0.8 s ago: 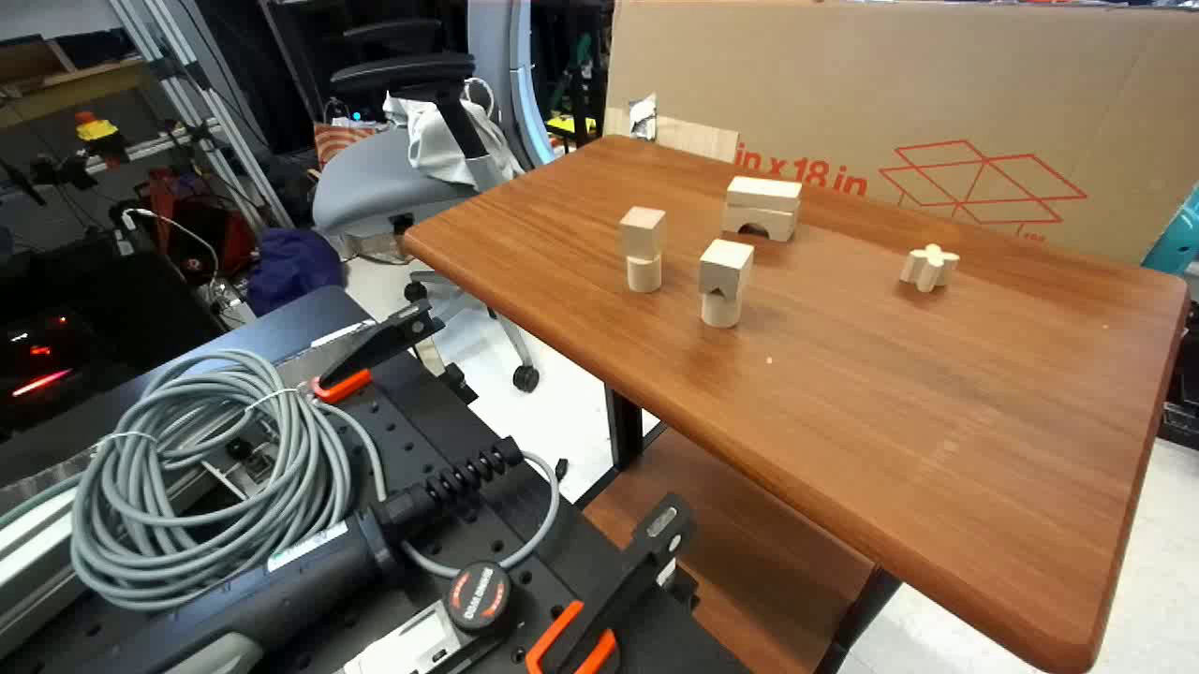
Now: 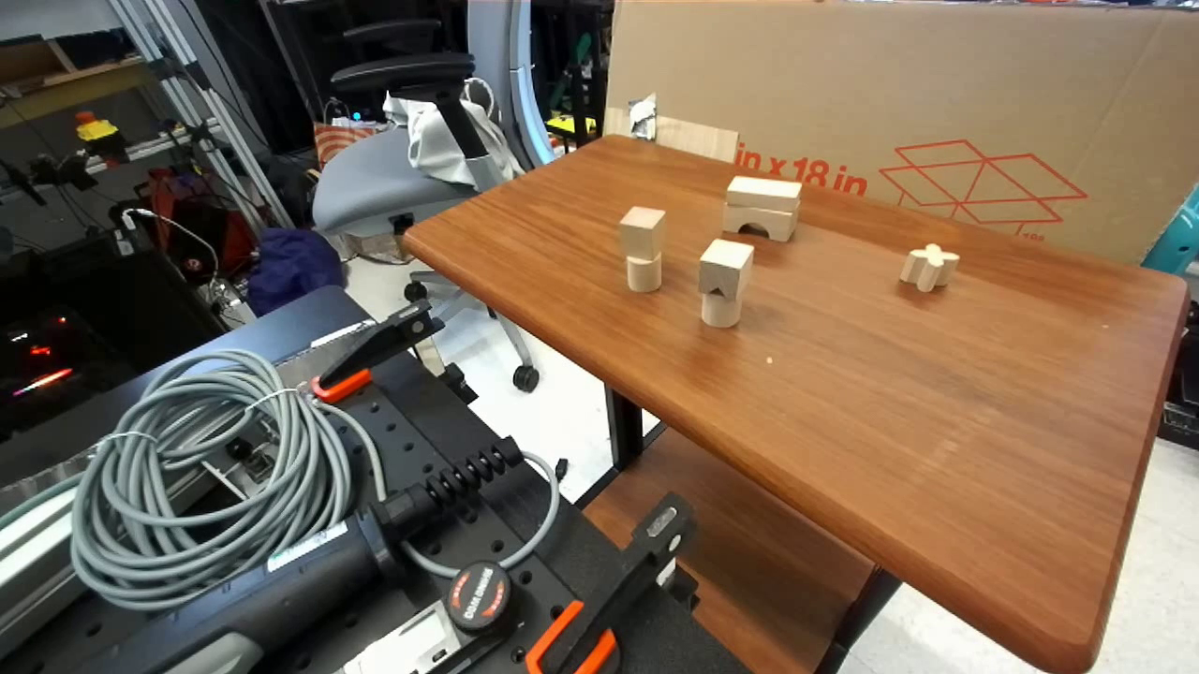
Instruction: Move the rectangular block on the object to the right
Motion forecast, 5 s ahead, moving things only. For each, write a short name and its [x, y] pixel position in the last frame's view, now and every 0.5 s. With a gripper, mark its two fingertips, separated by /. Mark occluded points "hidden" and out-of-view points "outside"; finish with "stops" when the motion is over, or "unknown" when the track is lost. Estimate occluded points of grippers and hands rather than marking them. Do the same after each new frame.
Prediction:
rectangular wooden block: [762, 193] [762, 193] [762, 193] [762, 193] [762, 193] [762, 193] [762, 193] [762, 193] [762, 193] [765, 191] [805, 171]
gripper: outside outside [844, 45]/[704, 8] [830, 140]/[716, 107] [834, 176]/[723, 155] [814, 192]/[709, 178] [801, 191]/[701, 181] [809, 186]/[709, 179] [809, 197]/[712, 189] [795, 200]/[728, 195] [828, 186]/[756, 180]

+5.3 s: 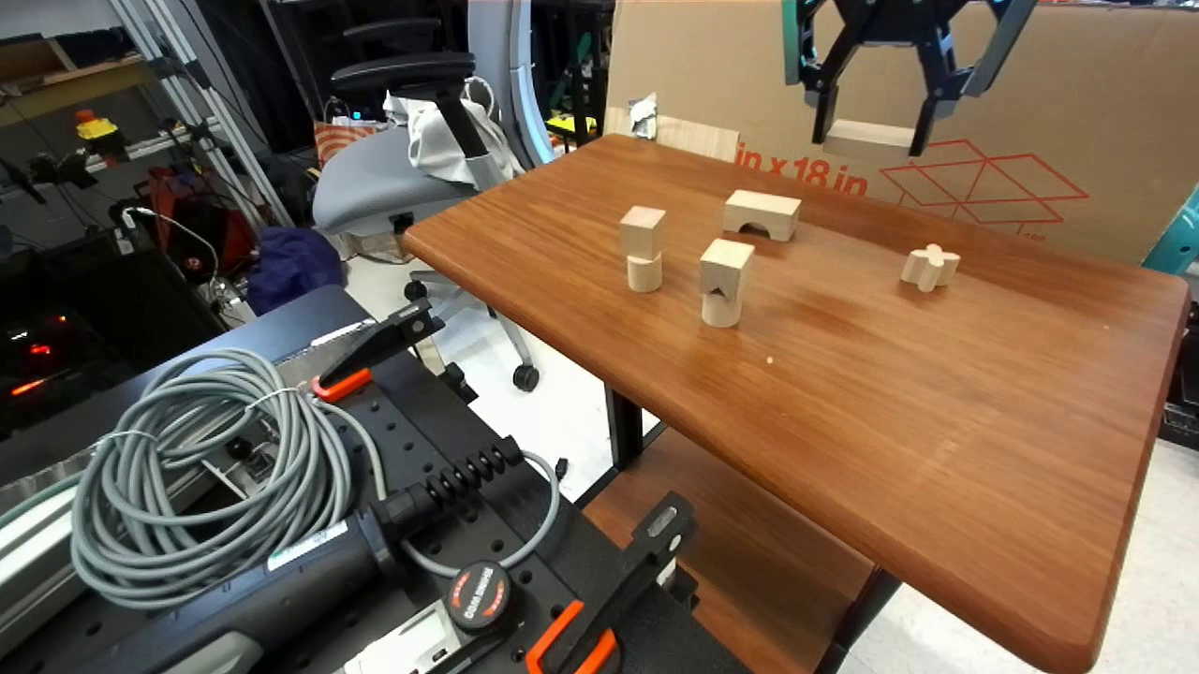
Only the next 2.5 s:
rectangular wooden block: [867, 140] [926, 156] [957, 182] [945, 223] [942, 245] [946, 247]
gripper: [910, 154]/[825, 144] [992, 153]/[899, 133] [1003, 210]/[913, 183] [982, 248]/[899, 218] [976, 272]/[896, 239] [1001, 262]/[885, 216]

